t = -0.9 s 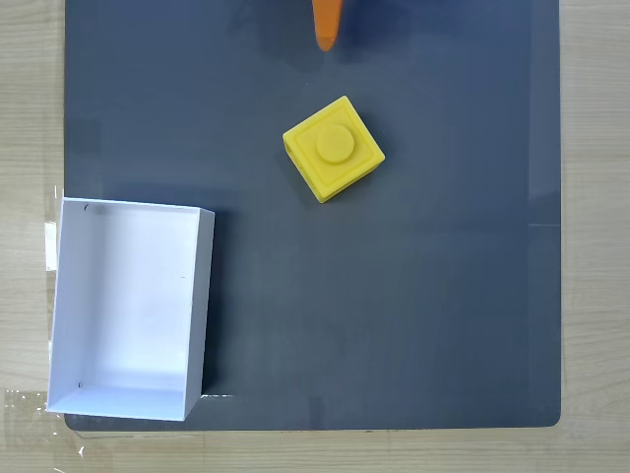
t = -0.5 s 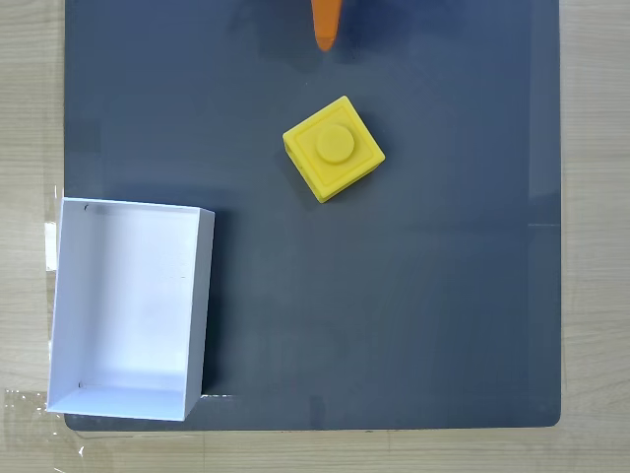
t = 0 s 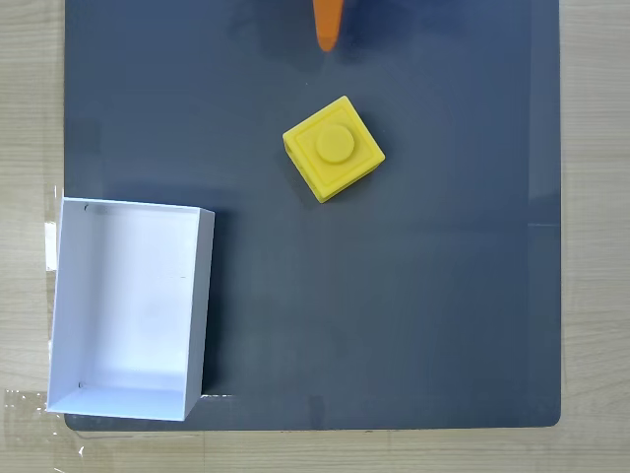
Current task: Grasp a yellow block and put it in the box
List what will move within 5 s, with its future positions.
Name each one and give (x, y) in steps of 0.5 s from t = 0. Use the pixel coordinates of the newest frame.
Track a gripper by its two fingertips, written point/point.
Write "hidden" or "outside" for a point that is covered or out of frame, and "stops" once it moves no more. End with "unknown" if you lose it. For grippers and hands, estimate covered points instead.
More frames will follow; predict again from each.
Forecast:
yellow block: (333, 150) (333, 150) (333, 150) (333, 150) (333, 153) (335, 181) (336, 208) (136, 308) (94, 334) (128, 341) (138, 350)
gripper: (329, 48)/(329, 49) (375, 87)/(375, 88) (388, 74)/(389, 76) (332, 81)/(392, 159) (321, 101)/(375, 172) (318, 130)/(357, 181) (324, 165)/(354, 203) (164, 281)/(165, 337) (100, 313)/(86, 365) (141, 306)/(141, 368) (116, 301)/(113, 418)

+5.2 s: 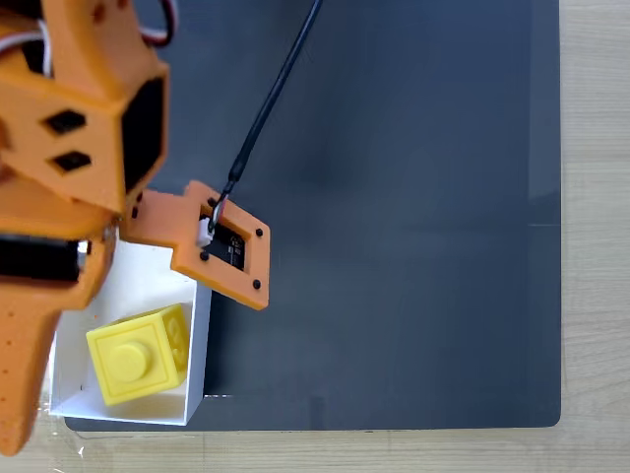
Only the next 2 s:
gripper: (86, 285)/(46, 401) (265, 93)/(265, 95) (309, 64)/(309, 66) (312, 50)/(312, 52) (312, 50)/(312, 52)

